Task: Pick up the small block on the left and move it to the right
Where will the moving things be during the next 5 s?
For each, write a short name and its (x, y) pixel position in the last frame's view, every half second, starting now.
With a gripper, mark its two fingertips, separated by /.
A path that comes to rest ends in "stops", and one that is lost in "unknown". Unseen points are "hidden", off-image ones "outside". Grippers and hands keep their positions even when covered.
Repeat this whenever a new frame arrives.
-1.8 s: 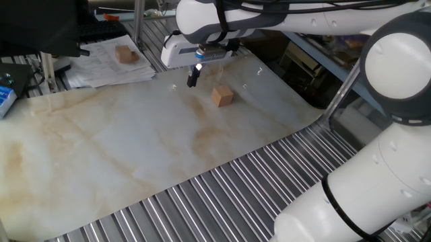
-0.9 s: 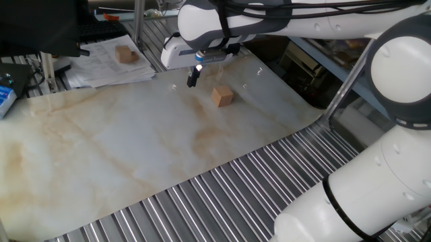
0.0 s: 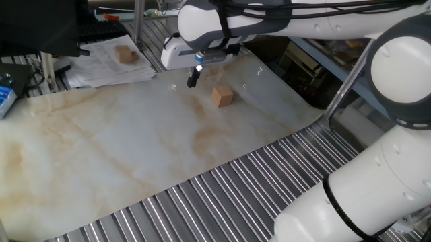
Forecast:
gripper: (191, 86)/(191, 86) (191, 85)/(191, 85) (191, 85)/(191, 85) (190, 86)/(190, 86) (190, 87)/(190, 87) (191, 87)/(191, 87) (192, 88)/(192, 88) (195, 87)/(195, 87) (198, 86)/(198, 86) stops

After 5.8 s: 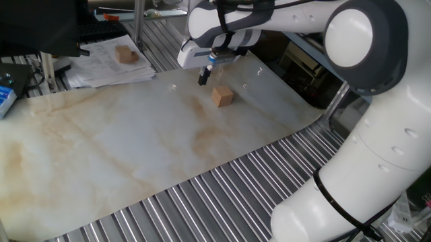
gripper: (202, 84)/(202, 84) (201, 86)/(201, 86) (201, 86)/(201, 86) (201, 86)/(201, 86) (201, 86)/(201, 86) (202, 86)/(202, 86) (202, 85)/(202, 85) (203, 79)/(203, 79) (204, 74)/(204, 74) (206, 72)/(206, 72) (210, 70)/(210, 70)

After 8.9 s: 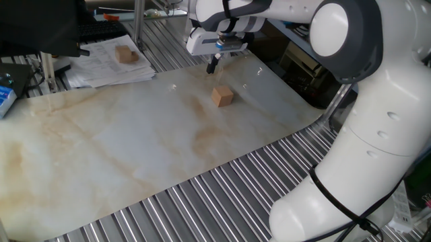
gripper: (210, 72)/(210, 72) (211, 73)/(211, 73) (213, 73)/(213, 73) (214, 72)/(214, 72) (218, 70)/(218, 70) (219, 70)/(219, 70) (222, 71)/(222, 71) (224, 71)/(224, 71) (227, 72)/(227, 72) stops

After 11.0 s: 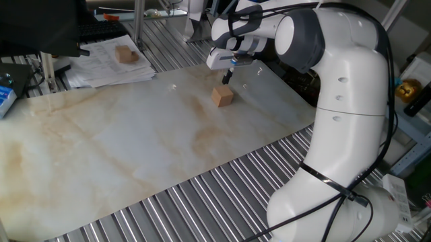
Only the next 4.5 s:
gripper: (225, 83)/(225, 83) (224, 84)/(224, 84) (223, 83)/(223, 83) (223, 83)/(223, 83) (223, 83)/(223, 83) (223, 83)/(223, 83) (223, 83)/(223, 83) (232, 84)/(215, 87) (233, 88)/(216, 90) (232, 89)/(215, 91)

